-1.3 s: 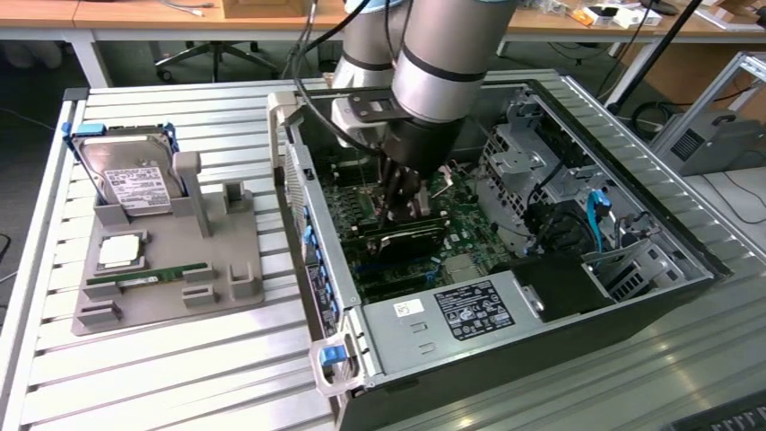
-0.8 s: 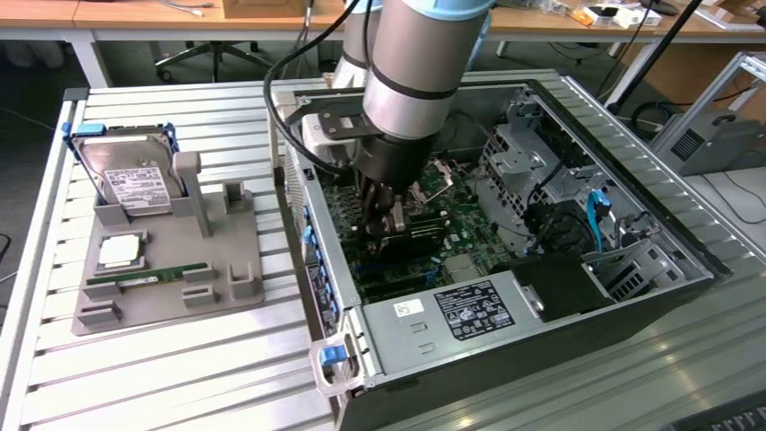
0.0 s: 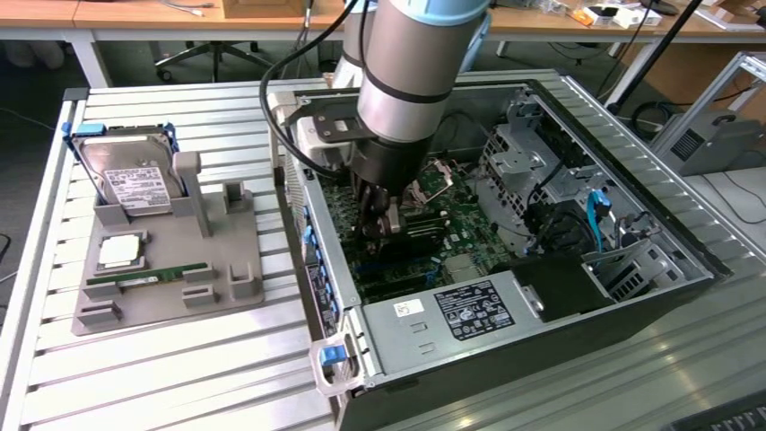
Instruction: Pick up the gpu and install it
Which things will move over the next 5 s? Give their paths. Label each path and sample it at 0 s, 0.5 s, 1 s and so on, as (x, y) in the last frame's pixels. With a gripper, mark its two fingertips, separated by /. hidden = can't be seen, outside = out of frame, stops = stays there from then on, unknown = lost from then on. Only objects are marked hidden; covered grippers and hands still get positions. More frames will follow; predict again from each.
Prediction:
gripper: (362, 237)/(363, 237) (362, 236)/(362, 237) (362, 235)/(362, 235) (361, 234)/(361, 234) (361, 233)/(361, 234) (361, 233)/(361, 234) (361, 235)/(361, 236) (361, 236)/(361, 237) (361, 232)/(362, 232) (366, 225)/(366, 225) (388, 221)/(388, 221)

